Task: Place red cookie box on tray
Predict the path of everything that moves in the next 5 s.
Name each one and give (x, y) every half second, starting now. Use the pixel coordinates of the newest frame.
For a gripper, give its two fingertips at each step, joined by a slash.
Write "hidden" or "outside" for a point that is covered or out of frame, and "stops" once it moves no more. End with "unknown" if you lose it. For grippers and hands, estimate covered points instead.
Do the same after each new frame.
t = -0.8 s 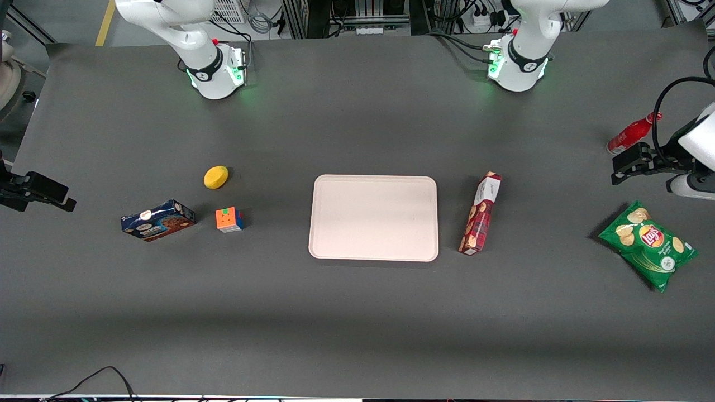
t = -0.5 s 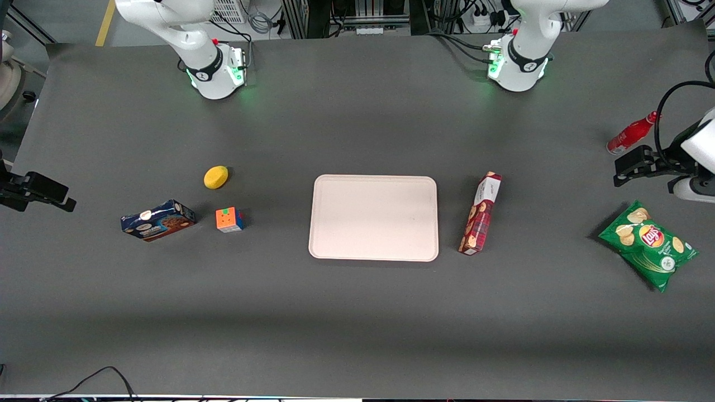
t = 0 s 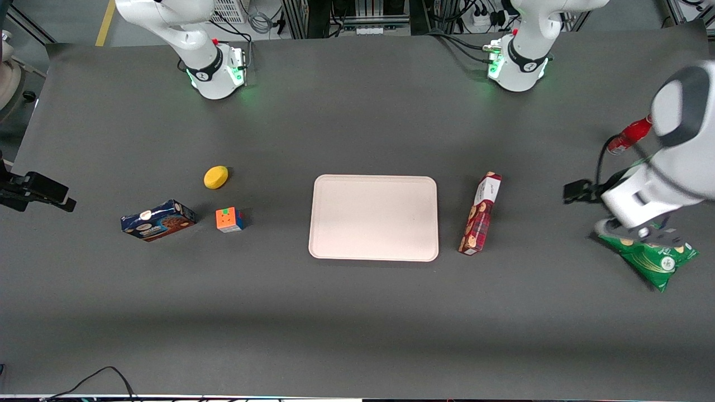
red cookie box: (480, 213) (480, 213) (480, 213) (480, 213) (480, 213) (483, 214) (484, 214) (453, 207) (428, 206) (423, 207) (422, 207)
gripper: (568, 199)/(609, 207) (523, 217)/(558, 228) (488, 213)/(518, 226) (476, 205)/(504, 218) (477, 205)/(492, 213) (482, 208)/(487, 210) (492, 209)/(494, 210) (446, 198)/(449, 199) (428, 202)/(432, 203) (423, 202)/(427, 202) (416, 201)/(432, 203)

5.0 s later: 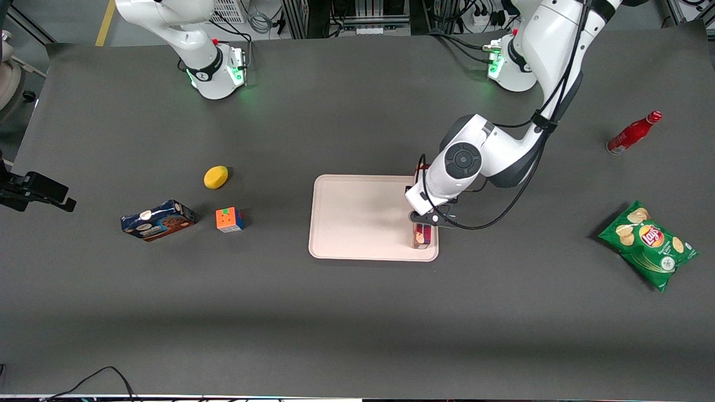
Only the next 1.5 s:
gripper: (416, 201)/(432, 203) (427, 217)/(459, 219) (539, 236)/(581, 239) (606, 179)/(656, 180)

